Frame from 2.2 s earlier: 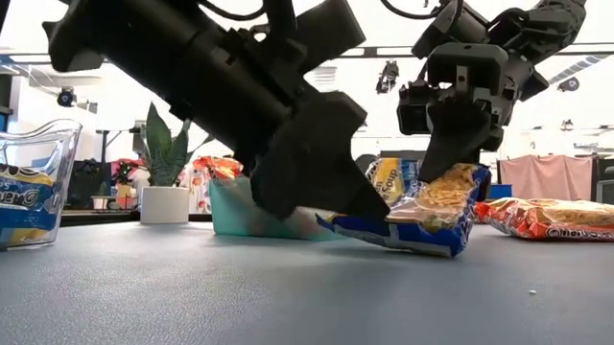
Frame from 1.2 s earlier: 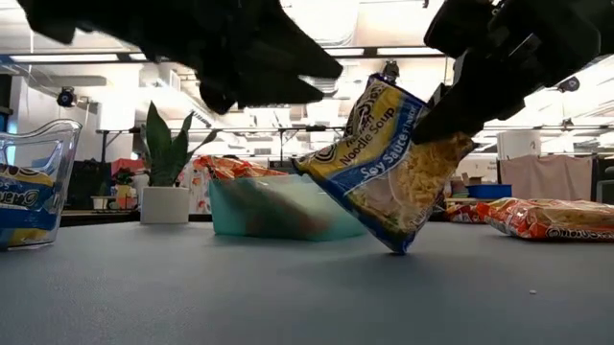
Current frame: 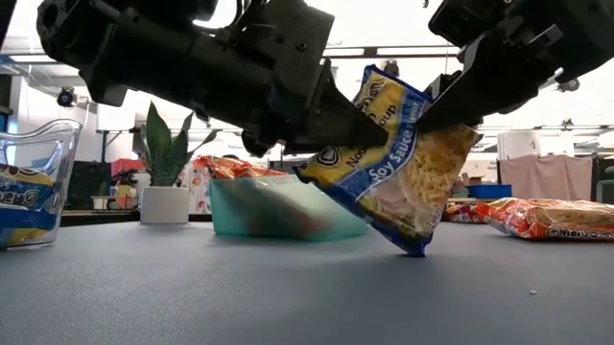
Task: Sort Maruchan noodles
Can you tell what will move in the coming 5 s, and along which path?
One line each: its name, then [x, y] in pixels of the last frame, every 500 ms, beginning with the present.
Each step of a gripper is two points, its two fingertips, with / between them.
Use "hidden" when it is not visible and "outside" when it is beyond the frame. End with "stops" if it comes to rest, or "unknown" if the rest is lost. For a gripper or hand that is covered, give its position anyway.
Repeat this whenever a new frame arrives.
blue soy sauce ramen packet: [393, 161] [300, 84] [206, 8] hidden hidden hidden hidden hidden hidden hidden hidden
robot's left gripper: [372, 142]/[383, 137] [360, 84]/[364, 80] outside outside outside outside outside outside outside outside outside
robot's right gripper: [416, 128]/[405, 137] [417, 38]/[396, 70] outside outside/[397, 1] outside/[388, 4] outside/[381, 4] outside/[381, 1] stops

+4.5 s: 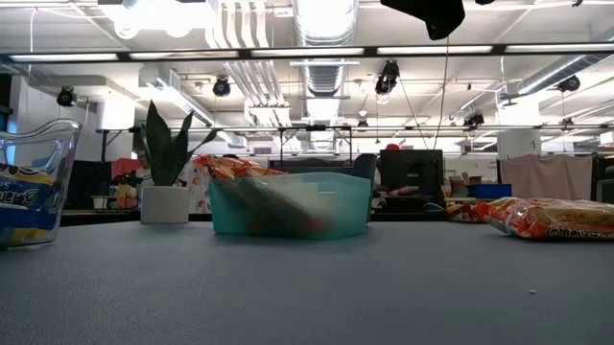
orange ramen packet: [556, 219] [556, 219] [556, 219] [556, 219] [556, 219] [556, 219] [553, 219] [538, 219] [505, 219] [491, 218] [470, 210]
robot's left gripper: outside outside outside outside outside [246, 58]/[246, 58] [256, 57]/[256, 57] [256, 55]/[256, 55] stops
robot's right gripper: outside outside outside/[383, 31] [405, 55]/[417, 85] [465, 107]/[484, 124] [545, 141]/[571, 144] [603, 187]/outside [562, 208]/[590, 220] [517, 205]/[534, 214] [508, 211]/[514, 214] [483, 184]/[483, 184]

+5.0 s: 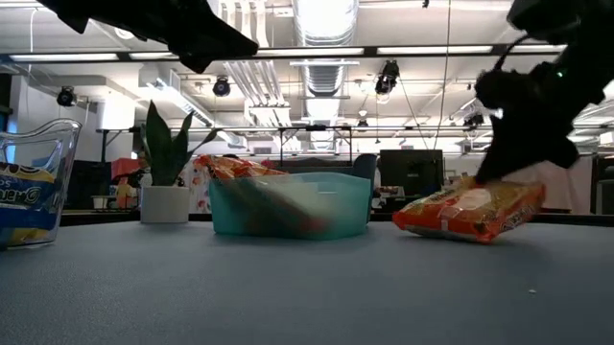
robot's left gripper: [257, 52]/[257, 52] [257, 53]/[257, 53] [331, 69]/[331, 69] [421, 136]/[421, 136] [444, 175]/[444, 175] [441, 200]/[441, 200] [435, 209]/[435, 209] [431, 214]/[431, 214] stops
robot's right gripper: [483, 184]/[483, 184] [454, 156]/[454, 156] [500, 171]/[500, 171] [544, 192]/[544, 192] [550, 192]/[552, 193] [543, 193]/[564, 209] [517, 200]/[546, 231] [500, 196]/[527, 225] [486, 204]/[511, 232] [478, 195]/[501, 225] [479, 195]/[501, 225]

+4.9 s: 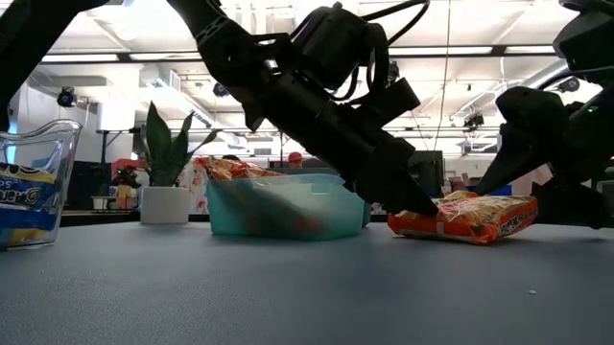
orange ramen packet: [462, 218] [459, 210] [451, 195] [432, 150] [396, 92] [351, 92] [325, 125] [307, 150] [304, 146] [302, 148] [306, 153]
robot's left gripper: [430, 215]/[430, 215] [430, 216]/[430, 216] [439, 166]/[439, 166] [394, 47]/[394, 47] [279, 67]/[279, 67] [230, 117]/[230, 117] [214, 144]/[214, 144] [213, 152]/[213, 152] [216, 170]/[216, 170] stops
robot's right gripper: [478, 195]/[501, 225] [482, 201]/[492, 214] [480, 184]/[486, 197] [459, 136]/[463, 147] [419, 68]/[421, 79] [378, 78]/[379, 87] [332, 95]/[328, 98] [321, 131]/[312, 130] [318, 124]/[309, 124] [316, 124]/[309, 125] [320, 129]/[312, 130]

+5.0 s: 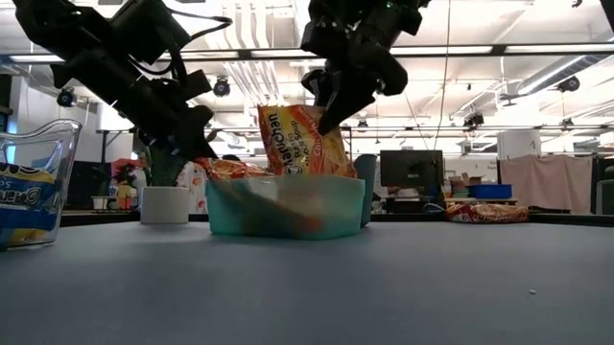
orange ramen packet: [306, 153] [298, 167] [293, 175] [293, 175] [290, 176] [284, 185] [282, 191] stops
orange ramen packet: [257, 195] [257, 195] [257, 195] [257, 195] [257, 188] [259, 174] [256, 174] stops
robot's left gripper: [220, 168]/[220, 168] [220, 167]/[220, 167] [217, 166]/[217, 166] [214, 180]/[214, 180] [241, 171]/[241, 171] [261, 147]/[261, 147] [260, 145]/[260, 145] [255, 124]/[255, 124] [255, 82]/[255, 82] [262, 129]/[262, 129] [251, 124]/[251, 124]
robot's right gripper: [320, 129]/[312, 130] [316, 127]/[306, 128] [316, 103]/[310, 106] [316, 146]/[316, 146] [320, 169]/[320, 169] [310, 167]/[310, 167] [303, 159]/[304, 159] [301, 178]/[301, 178] [298, 163]/[298, 163] [318, 113]/[318, 113] [354, 100]/[354, 101]

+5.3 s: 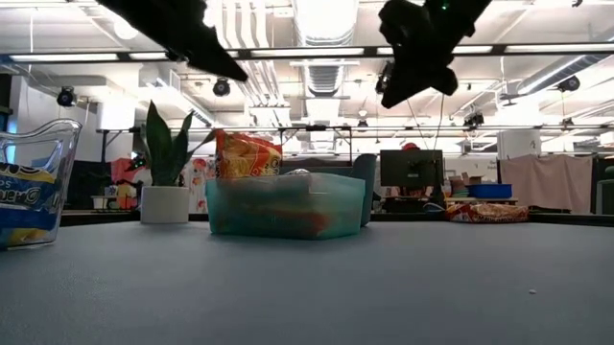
red ramen packet: [487, 213] [487, 213] [487, 213] [487, 213] [487, 213] [483, 213] [477, 213] [456, 214] stops
robot's left gripper: [247, 83]/[247, 83] [229, 46]/[229, 46] [196, 52]/[196, 52] [190, 47]/[190, 47] [188, 46]/[188, 46] [188, 45]/[188, 45] [188, 45]/[188, 45] [188, 45]/[188, 45] [189, 45]/[189, 45] stops
robot's right gripper: [383, 105]/[384, 105] [420, 141]/[420, 141] [449, 169]/[449, 169] [445, 193]/[462, 189] [453, 210]/[469, 203] [462, 210]/[468, 206] [458, 205]/[458, 205] [429, 166]/[429, 166] [440, 183]/[444, 181] [425, 208]/[445, 202] [431, 212]/[443, 207]

